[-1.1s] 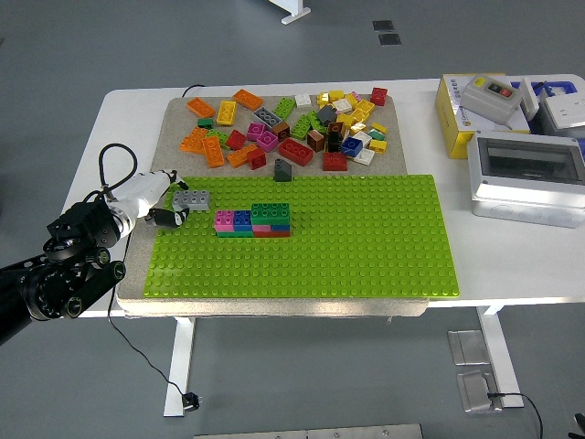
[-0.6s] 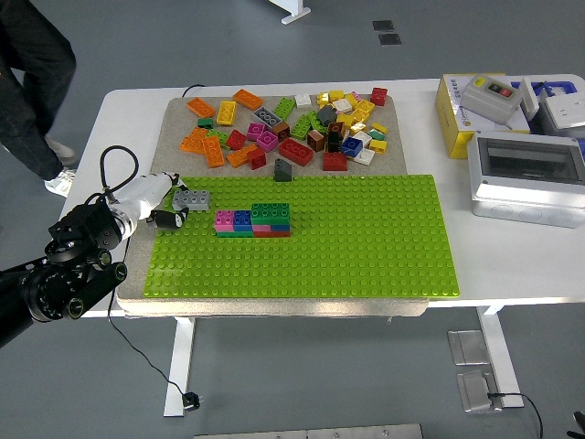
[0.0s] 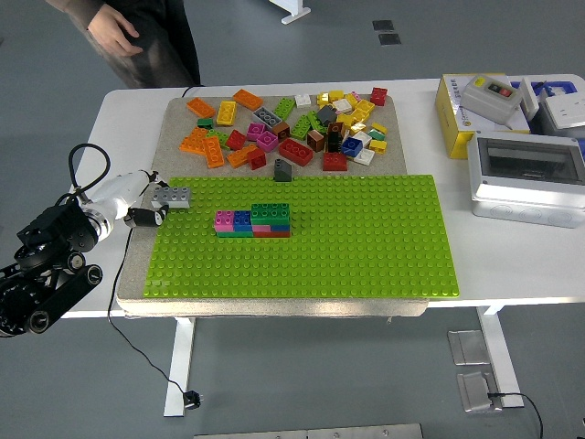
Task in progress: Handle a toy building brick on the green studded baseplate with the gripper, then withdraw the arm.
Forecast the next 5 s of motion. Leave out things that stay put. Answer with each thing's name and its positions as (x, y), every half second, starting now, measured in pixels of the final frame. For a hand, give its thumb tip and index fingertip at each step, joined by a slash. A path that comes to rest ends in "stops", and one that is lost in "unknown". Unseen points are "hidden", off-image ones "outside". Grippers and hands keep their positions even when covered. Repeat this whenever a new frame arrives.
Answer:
light gray rectangular brick: (171, 198) (196, 204) (221, 211) (230, 214) (229, 212) (231, 213) stops
red square brick: (236, 140) (233, 134) (212, 125) (170, 186) hidden hidden (178, 208) stops
white robot hand: (166, 208)/(167, 186) (191, 215)/(191, 192) (215, 222)/(216, 198) (225, 225)/(224, 202) (225, 223)/(224, 200) (228, 224)/(227, 201) (229, 227)/(228, 203) (230, 228)/(228, 204) (234, 230)/(231, 203) (239, 230)/(234, 193) (236, 221)/(228, 185)
human hand on the left: (137, 36)/(142, 50) (228, 100)/(222, 116) (218, 116)/(210, 132) (177, 177)/(169, 195) (169, 164)/(155, 175) (122, 63)/(112, 65) outside (48, 74)/(46, 82) outside outside outside
human hand on the right: outside outside (366, 20)/(366, 25) (345, 21)/(346, 25) (339, 21)/(342, 25) (341, 50)/(343, 55) (300, 51)/(306, 57) outside outside outside outside

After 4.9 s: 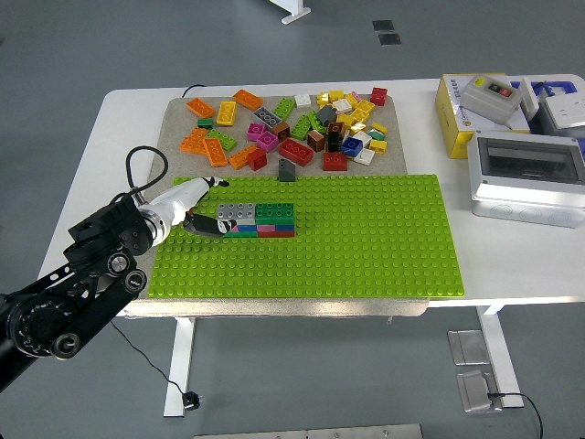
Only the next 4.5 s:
white robot hand: (235, 222)/(229, 184) (240, 215)/(226, 188) (254, 222)/(238, 202) (254, 226)/(240, 208) (255, 224)/(241, 206) (245, 199)/(229, 178) (202, 175)/(194, 138) (180, 207)/(188, 172) (175, 218)/(182, 187) (178, 220)/(185, 192)

